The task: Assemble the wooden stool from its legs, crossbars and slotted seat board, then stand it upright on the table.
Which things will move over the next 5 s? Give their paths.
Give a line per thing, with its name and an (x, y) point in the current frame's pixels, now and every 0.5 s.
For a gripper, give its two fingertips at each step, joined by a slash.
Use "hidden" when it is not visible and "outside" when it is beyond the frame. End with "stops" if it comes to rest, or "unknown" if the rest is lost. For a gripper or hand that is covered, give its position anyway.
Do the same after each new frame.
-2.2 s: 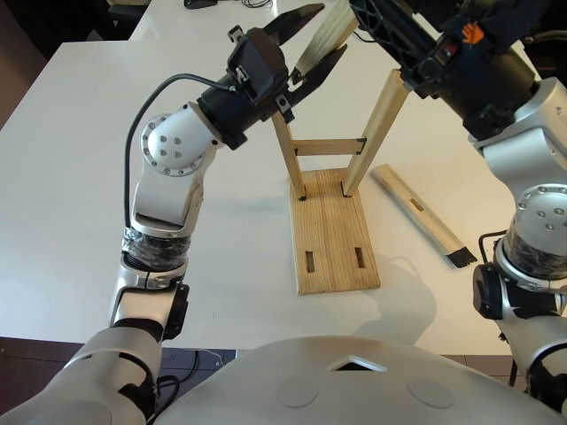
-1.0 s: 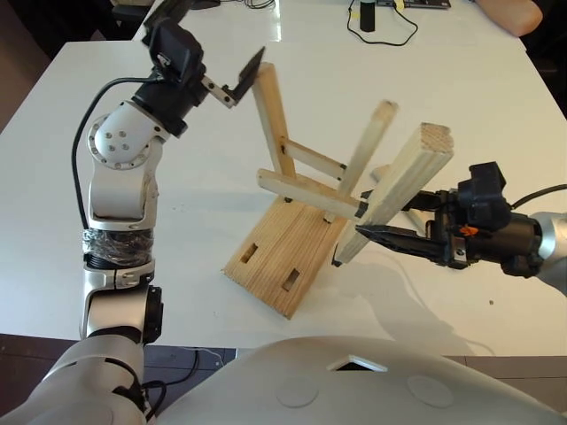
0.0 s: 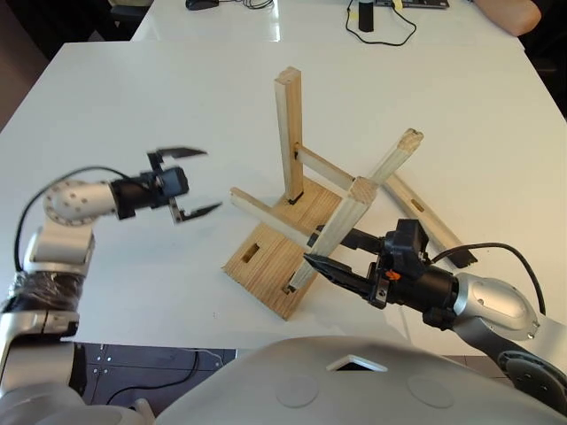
slotted wooden seat board: (287, 247) (294, 243) (310, 220) (335, 199) (339, 194) stops
wooden stool leg: (290, 135) (289, 133) (294, 117) (327, 97) (326, 93) stops
wooden stool leg: (374, 175) (376, 167) (379, 137) (408, 117) (408, 109) (408, 104) stops
short wooden crossbar: (326, 168) (328, 163) (333, 138) (364, 117) (364, 112) stops
wooden stool leg: (332, 234) (332, 246) (364, 242) (398, 203) (408, 195) (414, 190) stops
short wooden crossbar: (274, 218) (276, 229) (303, 226) (339, 192) (348, 188) (353, 186) stops
wooden stool leg: (423, 215) (423, 215) (422, 215) (417, 217) (417, 217) (420, 214) (439, 182) (478, 114) (510, 46) (509, 19) (446, 34)
left gripper: (207, 152)/(222, 204) (235, 205)/(245, 254) (250, 202)/(258, 250) (256, 191)/(267, 237) (252, 179)/(269, 222) (246, 171)/(270, 211) (228, 148)/(262, 182) (197, 93)/(247, 120) (182, 41)/(244, 58) (216, 29)/(271, 31) (256, 12)/(308, 24)
right gripper: (303, 255)/(317, 227) (305, 264)/(318, 236) (336, 257)/(344, 229) (371, 225)/(380, 200) (391, 229)/(404, 204) (407, 229)/(425, 209) (430, 192)/(452, 183) (471, 109)/(492, 107) (512, 28)/(533, 31) (523, 0)/(547, 0) (430, 13)/(458, 8)

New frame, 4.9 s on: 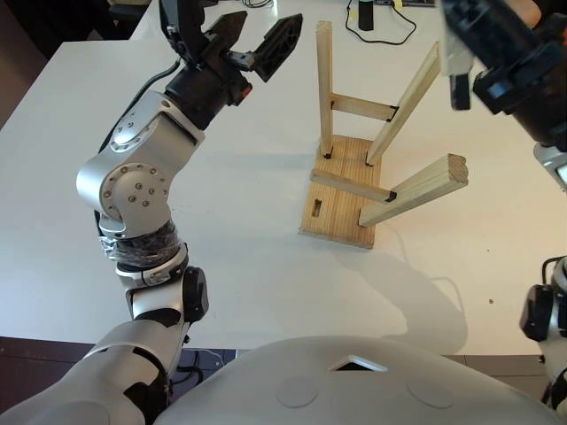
wooden stool leg: (455, 31) (407, 45) (358, 58) (332, 78) (333, 91) (334, 68) (291, 42) (267, 65) (271, 114) (276, 163) (282, 181)
left gripper: (246, 12)/(301, 14) (297, 14)/(337, 64) (348, 17)/(374, 113) (366, 48)/(381, 132) (366, 76)/(376, 131) (356, 52)/(369, 95) (293, 13)/(308, 43) (262, 33)/(274, 58) (270, 89)/(279, 115) (278, 144)/(283, 173) (287, 165)/(289, 194)
right gripper: (436, 0)/(465, 0) (408, 63)/(428, 41) (380, 127)/(391, 83) (373, 159)/(381, 107) (379, 166)/(386, 116) (379, 152)/(384, 101) (410, 108)/(424, 59) (432, 96)/(453, 54) (432, 115)/(453, 78) (433, 134)/(453, 102) (429, 146)/(448, 116)

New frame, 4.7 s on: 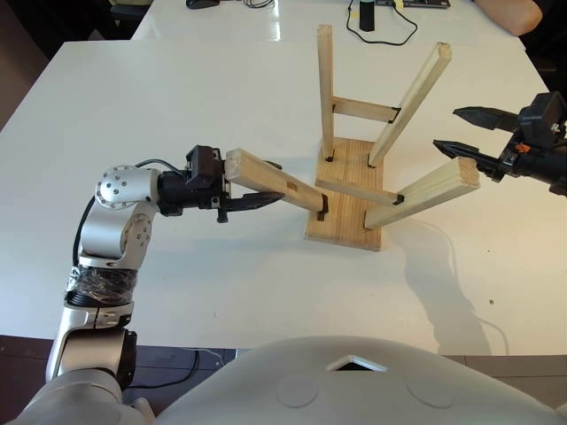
slotted wooden seat board: (346, 193) (348, 195) (351, 196) (353, 197) (355, 196) (357, 195) (361, 195) (368, 194) (368, 189) (369, 177) (365, 177)
wooden stool leg: (326, 93) (332, 94) (338, 94) (344, 95) (345, 94) (348, 94) (354, 93) (359, 93) (356, 90) (347, 84) (341, 87)
wooden stool leg: (410, 105) (416, 108) (421, 110) (427, 112) (428, 111) (430, 111) (436, 112) (442, 112) (437, 104) (424, 91) (415, 94)
short wooden crossbar: (365, 110) (371, 111) (376, 113) (382, 114) (383, 113) (385, 113) (391, 113) (396, 113) (393, 107) (384, 97) (375, 100)
wooden stool leg: (423, 194) (425, 197) (427, 199) (429, 202) (430, 201) (431, 200) (438, 202) (451, 200) (452, 192) (449, 174) (442, 168)
short wooden crossbar: (359, 190) (361, 192) (364, 193) (366, 194) (367, 193) (369, 193) (374, 196) (384, 197) (387, 190) (386, 175) (381, 175)
wooden stool leg: (277, 182) (284, 179) (291, 176) (299, 174) (306, 170) (314, 169) (322, 174) (333, 177) (337, 173) (342, 163) (339, 164)
left gripper: (282, 166)/(285, 196) (291, 165)/(291, 193) (300, 163)/(297, 191) (309, 161)/(303, 189) (315, 159)/(312, 184) (320, 159)/(320, 182) (328, 166)/(328, 190) (338, 169)/(338, 193) (342, 165)/(344, 188) (345, 155)/(350, 177) (343, 155)/(347, 178)
right gripper: (433, 142)/(453, 112) (426, 149)/(445, 119) (418, 156)/(437, 127) (410, 164)/(430, 135) (403, 168)/(421, 140) (396, 172)/(414, 144) (397, 157)/(417, 130) (428, 70)/(459, 52) (465, 17)/(496, 10) (358, 98)/(402, 67) (357, 152)/(390, 134)

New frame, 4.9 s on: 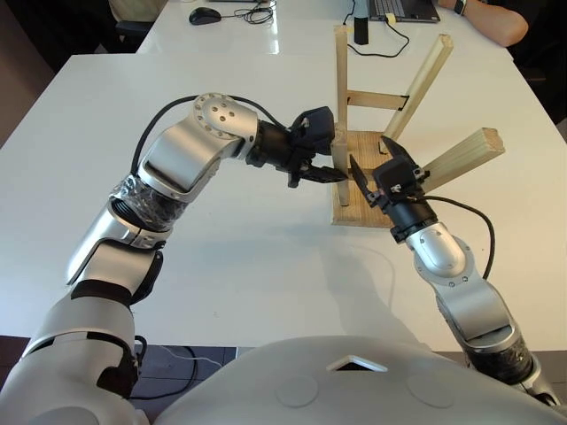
slotted wooden seat board: (366, 177) (360, 176) (354, 176) (352, 172) (352, 168) (353, 163) (324, 179) (300, 190) (290, 196) (293, 202) (295, 209)
wooden stool leg: (342, 88) (336, 87) (330, 86) (325, 84) (321, 82) (317, 79) (260, 113) (217, 134) (207, 140) (211, 155) (215, 169)
wooden stool leg: (416, 94) (411, 93) (405, 92) (400, 89) (394, 84) (388, 79) (322, 90) (277, 97) (269, 100) (267, 107) (266, 115)
short wooden crossbar: (377, 100) (371, 99) (365, 99) (361, 96) (356, 91) (352, 87) (295, 113) (254, 128) (244, 130) (246, 141) (247, 153)
wooden stool leg: (444, 168) (435, 167) (426, 167) (422, 161) (422, 153) (421, 144) (396, 137) (371, 136) (358, 141) (364, 143) (370, 145)
short wooden crossbar: (383, 175) (376, 175) (369, 174) (367, 170) (368, 163) (369, 157) (364, 162) (346, 168) (329, 174) (339, 177) (349, 180)
wooden stool leg: (341, 165) (333, 163) (325, 161) (324, 158) (327, 154) (330, 151) (340, 179) (325, 198) (301, 202) (319, 210) (337, 217)
left gripper: (345, 155)/(349, 178) (338, 153)/(341, 176) (331, 151)/(332, 174) (329, 148)/(331, 171) (331, 144)/(334, 167) (332, 140)/(338, 163) (347, 168)/(347, 206) (334, 184)/(335, 233) (292, 181)/(299, 230) (268, 176)/(277, 219) (244, 171)/(255, 207)
right gripper: (350, 154)/(382, 135) (387, 143)/(422, 129) (425, 131)/(462, 122) (451, 123)/(492, 117) (471, 117)/(514, 114) (490, 112)/(537, 111) (423, 156)/(455, 144) (386, 189)/(409, 172) (386, 207)/(407, 189) (373, 223)/(392, 203) (361, 239)/(377, 217)

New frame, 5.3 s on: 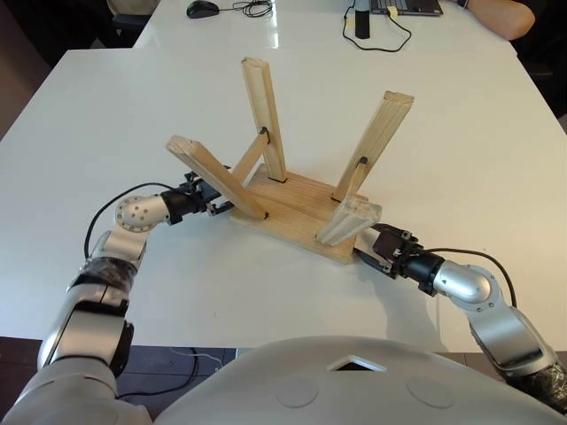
slotted wooden seat board: (297, 212) (309, 214) (318, 207) (313, 224) (312, 230) (313, 231) (314, 233) (314, 236) (323, 154) (349, 48) (349, 36)
wooden stool leg: (218, 178) (234, 170) (262, 131) (259, 138) (256, 145) (256, 146) (256, 146) (255, 145) (241, 127) hidden (291, 71)
wooden stool leg: (265, 120) (262, 126) (271, 158) (270, 182) (268, 187) (268, 187) (269, 191) (269, 199) hidden (273, 65) (278, 98)
wooden stool leg: (373, 146) (369, 133) (359, 159) (353, 183) (351, 187) (351, 188) (354, 192) (362, 202) hidden (388, 91) (382, 113)
short wooden crossbar: (355, 182) (365, 164) hidden hidden hidden hidden hidden hidden hidden hidden hidden
wooden stool leg: (348, 221) (380, 183) (377, 137) (367, 143) (366, 148) (367, 149) (370, 149) (375, 149) (369, 108) hidden (375, 79)
left gripper: (230, 168)/(242, 200) (230, 187)/(244, 216) (225, 181)/(243, 209) (222, 195)/(234, 227) (234, 209)/(241, 243) (249, 221)/(251, 256) (256, 230)/(257, 263) (252, 235)/(255, 260) (239, 203)/(249, 220) (245, 73)/(249, 69) (260, 38)/(264, 24)
right gripper: (353, 249)/(369, 225) (377, 236)/(391, 214) (394, 214)/(412, 191) (395, 230)/(410, 201) (386, 243)/(399, 214) (375, 254)/(386, 225) (371, 264)/(380, 237) (376, 273)/(382, 250) (417, 214)/(431, 202) (445, 100)/(454, 110) (422, 64)/(425, 79)

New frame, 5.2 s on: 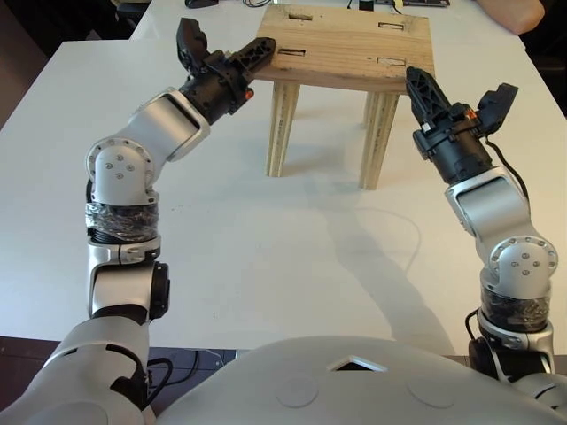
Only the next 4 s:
slotted wooden seat board: (346, 48) (341, 50) (338, 52) (352, 47) (363, 43) stops
wooden stool leg: (282, 120) (279, 120) (279, 122) (294, 122) (306, 121) stops
wooden stool leg: (378, 127) (376, 129) (376, 132) (389, 121) (400, 112) stops
wooden stool leg: (375, 79) (374, 79) (374, 80) (376, 73) (378, 67) stops
left gripper: (268, 55)/(276, 41) (262, 49)/(276, 37) (222, 43)/(259, 43) (189, 83)/(231, 87) (167, 120)/(213, 126) (189, 137)/(232, 143) (206, 146)/(244, 151) (214, 142)/(248, 146) (220, 140)/(254, 143)
right gripper: (409, 67)/(413, 81) (415, 51)/(422, 88) (422, 45)/(437, 81) (425, 103)/(457, 118) (426, 151)/(470, 148) (419, 155)/(461, 152) (413, 154)/(452, 151) (413, 148)/(452, 147) (428, 145)/(465, 145)

